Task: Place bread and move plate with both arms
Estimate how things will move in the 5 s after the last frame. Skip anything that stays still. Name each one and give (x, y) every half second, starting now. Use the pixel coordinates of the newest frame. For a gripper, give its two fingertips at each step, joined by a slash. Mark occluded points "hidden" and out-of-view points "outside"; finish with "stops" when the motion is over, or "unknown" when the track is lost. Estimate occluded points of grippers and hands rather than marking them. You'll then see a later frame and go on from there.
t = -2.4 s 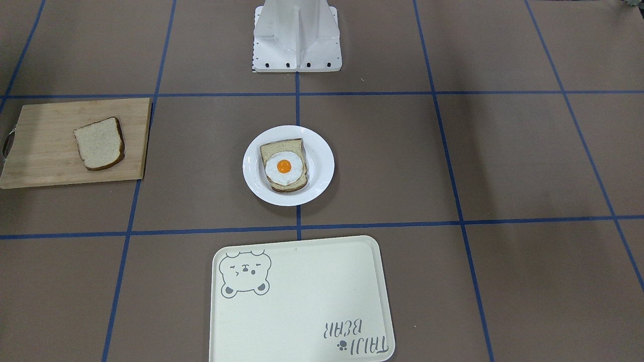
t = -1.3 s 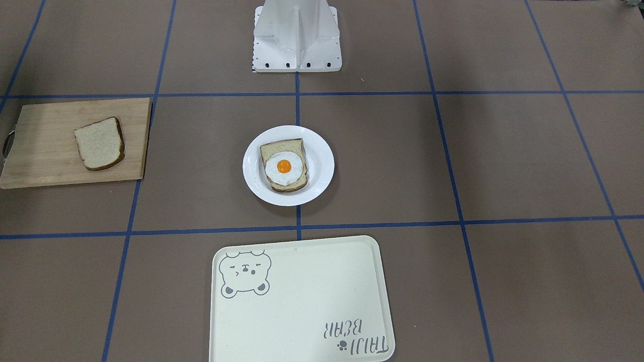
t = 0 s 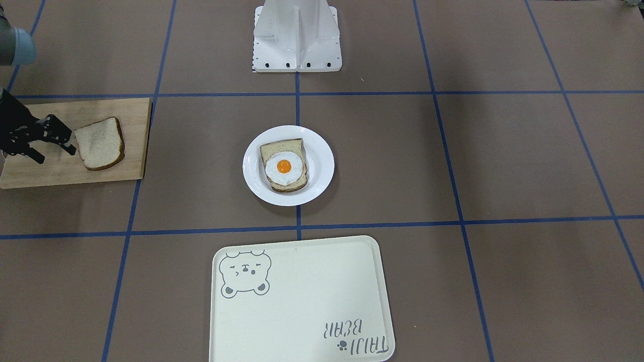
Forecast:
robot's right gripper: (74, 152)/(43, 161) (91, 152)/(70, 157) (92, 146)/(75, 151) (91, 146)/(78, 150) (83, 145)/(77, 146) (78, 142)/(73, 143) (73, 140)/(72, 141) (71, 139)/(70, 139) (68, 134)/(67, 135) (63, 134)/(62, 135) (79, 136)/(59, 140)

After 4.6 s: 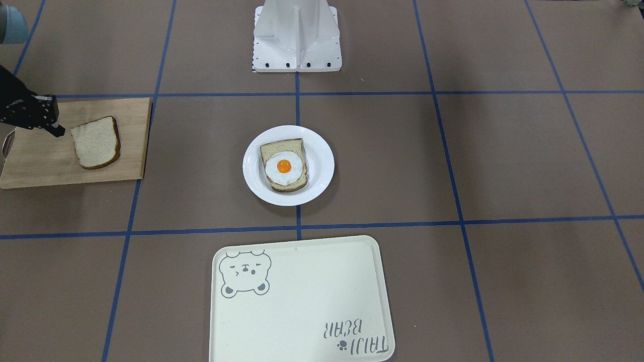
plain bread slice: (97, 142) (97, 142) (97, 142) (97, 142) (97, 141) (98, 140) (100, 139) (102, 138) (104, 137) (133, 146) (190, 152)
robot's right gripper: (63, 135)/(60, 136) (84, 136)/(63, 140) (81, 132)/(66, 134) (78, 130)/(70, 131) (81, 130)/(73, 131) (79, 129)/(77, 130) (79, 128)/(78, 128) (77, 124)/(76, 124) (78, 117)/(77, 118) (97, 125)/(96, 125) (184, 142)/(183, 143)

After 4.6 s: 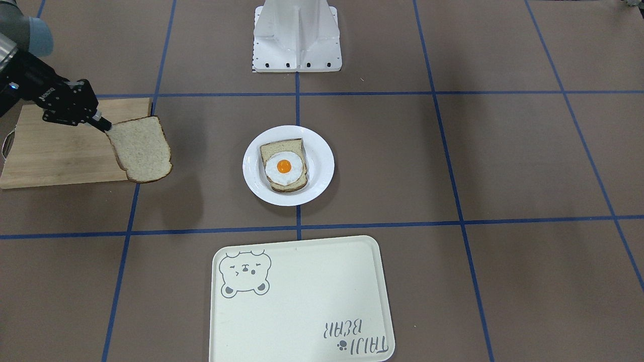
plain bread slice: (140, 149) (203, 153) (267, 157) (285, 158) (290, 159) stops
robot's left gripper: outside outside outside outside outside outside outside (618, 144)/(579, 121) (497, 141)/(470, 125) (399, 147)/(375, 133) (344, 145)/(322, 133)
robot's right gripper: (110, 129)/(109, 130) (204, 142)/(204, 143) (258, 139)/(257, 139) (264, 138)/(263, 138) (258, 142)/(237, 151) (172, 181)/(134, 188) (19, 200)/outside outside outside stops

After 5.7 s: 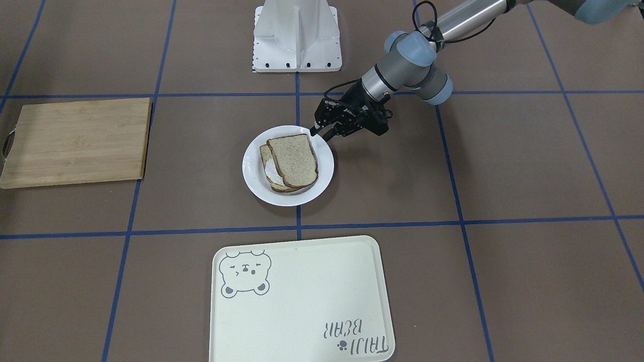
plain bread slice: (293, 160) (291, 162) (290, 164) (286, 166) (282, 168) (277, 170) (289, 236) (298, 286) (298, 289) stops
white round plate: (289, 165) (287, 167) (285, 168) (282, 170) (277, 173) (273, 176) (287, 245) (297, 296) (296, 299) stops
bread slice with fried egg: (284, 166) (283, 167) (282, 168) (278, 170) (274, 173) (269, 176) (280, 245) (288, 296) (288, 299) stops
robot's left gripper: (322, 141)/(309, 135) (322, 147)/(310, 142) (320, 155)/(309, 152) (319, 159)/(309, 157) (310, 157)/(308, 156) (305, 157)/(304, 157) (319, 210)/(319, 210) (323, 267)/(323, 268) (318, 268)/(316, 269) (335, 242)/(316, 246) (402, 219)/(372, 220)

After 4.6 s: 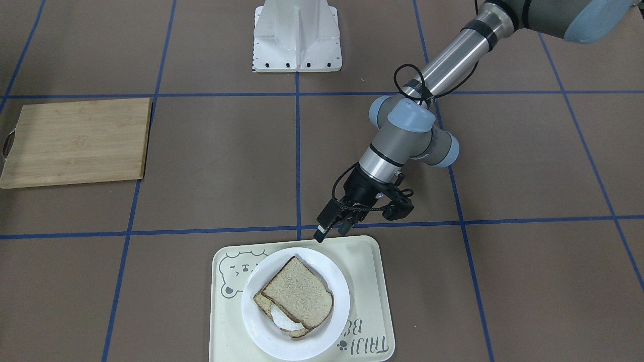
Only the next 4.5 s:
robot's left gripper: (343, 233)/(320, 238) (432, 220)/(400, 219) (576, 219)/(529, 210) outside outside outside outside outside outside outside

